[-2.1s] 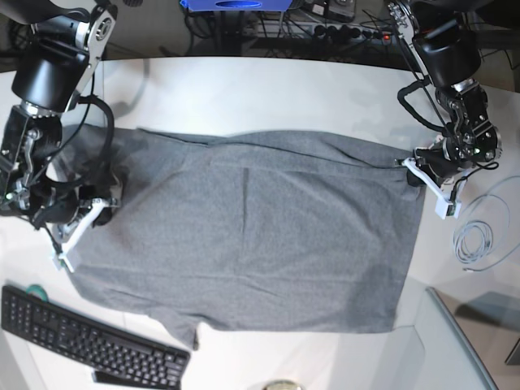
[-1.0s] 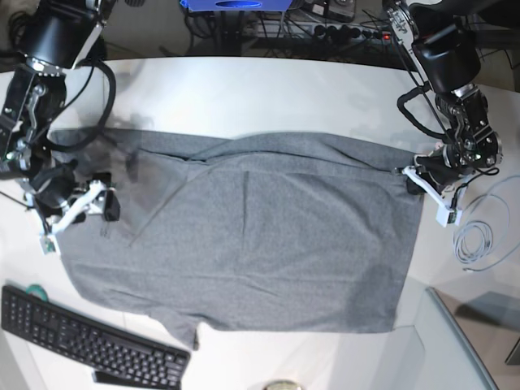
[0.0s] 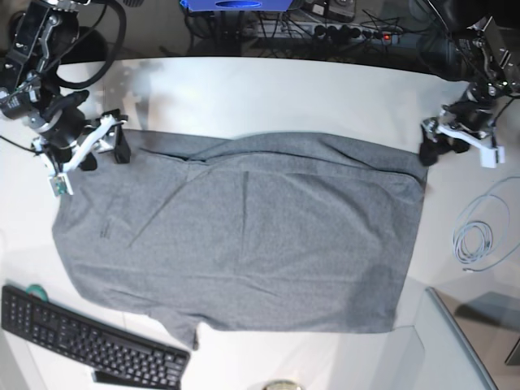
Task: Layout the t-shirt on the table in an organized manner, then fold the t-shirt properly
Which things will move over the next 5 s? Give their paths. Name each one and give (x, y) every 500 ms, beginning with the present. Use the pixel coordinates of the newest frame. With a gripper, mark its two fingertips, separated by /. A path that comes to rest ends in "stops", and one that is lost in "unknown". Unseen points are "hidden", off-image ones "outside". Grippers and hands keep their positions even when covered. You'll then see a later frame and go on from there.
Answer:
grey t-shirt: (240, 229) (240, 229) (240, 229) (240, 229) (240, 229) (240, 228) (240, 228) (240, 228) (240, 227) (236, 219) (242, 216)
robot's left gripper: (453, 154)/(424, 164) (434, 152)/(415, 160) (434, 162)/(416, 174) (431, 166)/(413, 178) (422, 166)/(418, 168) (422, 160)/(419, 162) (421, 160)/(420, 161) (421, 160)/(420, 161) (421, 162)/(420, 163) (441, 159)/(440, 160) (455, 169)/(453, 169)
robot's right gripper: (122, 167)/(94, 171) (120, 166)/(91, 171) (119, 166)/(91, 171) (74, 161)/(47, 160) (61, 157)/(36, 154) (61, 157)/(36, 154) (59, 156)/(33, 151) (68, 143)/(49, 126) (72, 142)/(72, 142) (37, 157)/(36, 157) (41, 175)/(39, 175)

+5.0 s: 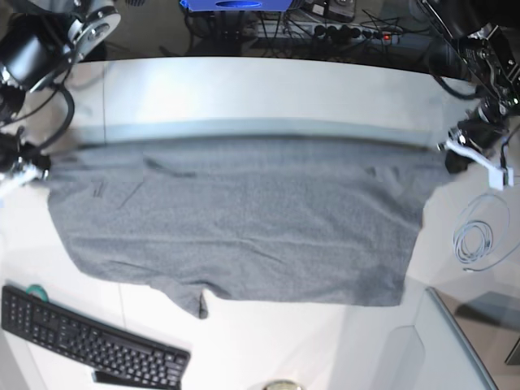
grey t-shirt: (242, 216) (244, 206) (242, 186) (239, 178) (238, 173) stops
robot's left gripper: (455, 169)/(453, 169) (460, 157)/(458, 158) (441, 115)/(440, 116) (435, 101)/(434, 101) (434, 99)/(433, 100) (468, 77)/(453, 86) (476, 153)/(464, 151) (431, 171)/(402, 160) (416, 158)/(395, 151) (403, 156)/(402, 156) (410, 161)/(409, 161)
robot's right gripper: (41, 175)/(39, 175) (43, 154)/(41, 153) (51, 121)/(50, 120) (55, 100)/(54, 99) (55, 97)/(54, 96) (61, 105)/(40, 90) (20, 116)/outside (21, 116)/outside (25, 116)/(2, 100) stops

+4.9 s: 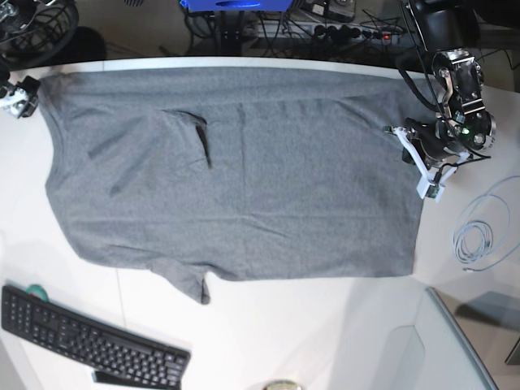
robot's left gripper: (407, 159)/(406, 159) (426, 148)/(425, 148) (452, 147)/(451, 147) (430, 166)/(405, 158) (420, 157)/(400, 151) (407, 153)/(406, 153) (435, 161)/(434, 161) (434, 163)/(433, 163) (455, 177)/(429, 179) (447, 152)/(447, 152) (431, 122)/(431, 122)
robot's right gripper: (25, 116)/(2, 100) (29, 119)/(6, 103) (51, 128)/(24, 119) (51, 122)/(24, 114) (51, 122)/(24, 114) (51, 119)/(24, 111) (81, 118)/(51, 116) (106, 122)/(75, 124) (106, 122)/(75, 123) (101, 121)/(75, 123) (94, 113)/(93, 113)

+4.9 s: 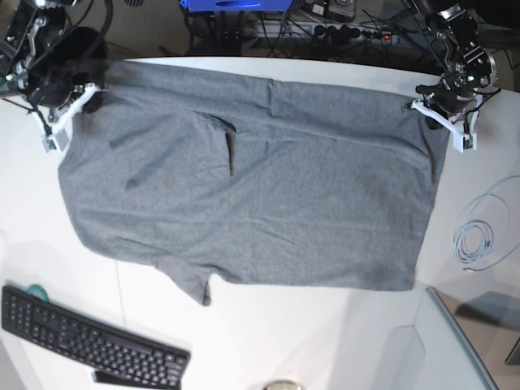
grey t-shirt: (246, 176) (249, 171) (254, 165) (254, 165) (254, 165) (254, 165) (255, 164) (257, 163) stops
robot's left gripper: (431, 124)/(431, 124) (431, 104)/(431, 104) (427, 90)/(427, 90) (462, 101)/(462, 101) (477, 117)/(477, 117) (474, 109)/(474, 109) (474, 109)/(474, 109) (474, 109)/(474, 109) (468, 106)/(468, 106) stops
robot's right gripper: (94, 113)/(93, 113) (80, 122)/(80, 122) (93, 136)/(92, 136) (65, 164)/(64, 164) (88, 234)/(62, 227) (84, 227)/(83, 227) (88, 205)/(86, 205) (126, 141)/(109, 143) (108, 204)/(82, 194) (111, 204)/(106, 201) (103, 243)/(102, 243)

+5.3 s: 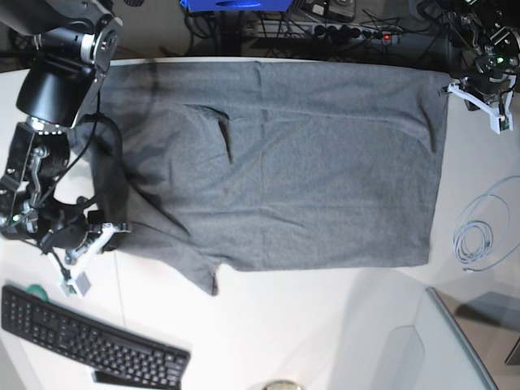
grey t-shirt: (259, 163) (259, 163) (259, 163) (259, 161) (257, 157) (255, 153) (254, 151) (254, 151) (254, 151) (255, 152) (255, 158)
robot's left gripper: (471, 107)/(471, 107) (483, 192)/(475, 194) (438, 202)/(411, 208) (422, 205)/(421, 206) (439, 182)/(438, 182) (438, 158)/(437, 158) (480, 144)/(448, 147) (456, 174)/(431, 185) (450, 187)/(427, 203) (427, 200)/(426, 201) (412, 254)/(411, 255)
robot's right gripper: (115, 249)/(114, 249) (123, 252)/(123, 252) (124, 246)/(123, 246) (124, 248)/(123, 248) (123, 247)/(122, 247) (124, 242)/(123, 242) (124, 242)/(124, 242) (125, 242)/(124, 242) (125, 241)/(124, 241) (124, 238)/(123, 238) (114, 262)/(113, 262)

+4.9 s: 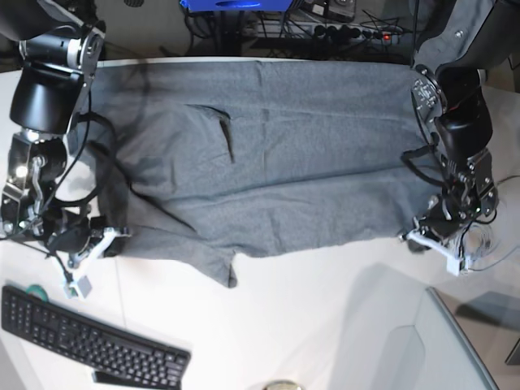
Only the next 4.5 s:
grey t-shirt: (256, 157) (253, 164) (253, 165) (252, 164) (250, 159) (249, 155) (247, 148) (250, 144) (245, 133) (242, 127)
robot's left gripper: (415, 245)/(414, 246) (420, 268)/(419, 269) (423, 263)/(422, 263) (429, 260)/(428, 260) (432, 242)/(431, 243) (441, 245)/(440, 245) (453, 220)/(452, 220) (452, 210)/(451, 210) (453, 181)/(452, 181) (450, 162)/(448, 162)
robot's right gripper: (116, 256)/(115, 256) (104, 267)/(103, 267) (109, 271)/(108, 271) (97, 271)/(97, 271) (99, 251)/(99, 252) (99, 255)/(98, 255) (106, 239)/(106, 239) (86, 231)/(85, 231) (90, 194)/(89, 195) (93, 167)/(92, 167)

